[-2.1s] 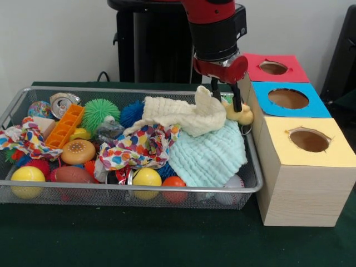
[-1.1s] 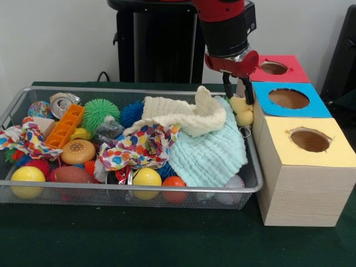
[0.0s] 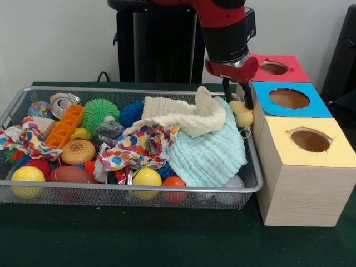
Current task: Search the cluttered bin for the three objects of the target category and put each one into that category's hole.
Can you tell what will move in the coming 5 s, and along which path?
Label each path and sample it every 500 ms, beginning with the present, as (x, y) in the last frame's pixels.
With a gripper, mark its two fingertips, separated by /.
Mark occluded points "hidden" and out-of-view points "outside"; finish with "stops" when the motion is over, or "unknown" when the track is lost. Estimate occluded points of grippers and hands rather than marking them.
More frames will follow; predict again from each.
yellow plush duck: (242, 114) (238, 119) (238, 120) (238, 118) (234, 92) (233, 70) (235, 60) (249, 47) (264, 42) (257, 52) (256, 47)
green spiky ball with eyes: (229, 106) (226, 110) (226, 112) (226, 112) (227, 117) (227, 114) (227, 113) (231, 109) (233, 106) (232, 104) (232, 102)
gripper: (243, 107)/(229, 102) (242, 119)/(227, 114) (241, 118)/(233, 116) (240, 116)/(239, 116) (237, 87)/(237, 87) (236, 67)/(235, 67) (235, 59)/(235, 59) (251, 43)/(250, 43) (265, 38)/(265, 38) (257, 47)/(257, 47) (256, 41)/(255, 41)

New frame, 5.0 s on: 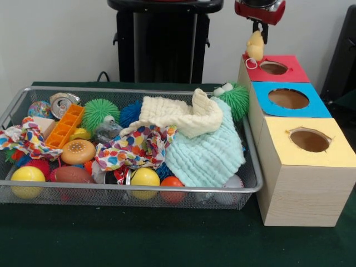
yellow plush duck: (255, 47) (266, 50) (272, 53) (274, 52) (277, 50) (278, 49) (275, 51) hidden hidden hidden hidden
green spiky ball with eyes: (232, 102) (232, 101) (233, 101) (233, 101) (233, 101) (233, 101) (233, 101) (231, 105) (229, 108) stops
gripper: (256, 40)/(256, 40) (269, 46)/(269, 45) (278, 54)/(277, 54) (279, 53)/(278, 53) (281, 47)/(280, 47) (281, 46)/(280, 45) (278, 47)/(277, 47) (283, 51)/(268, 47) (282, 52)/(266, 48) (282, 51)/(265, 47) (280, 46)/(262, 43)

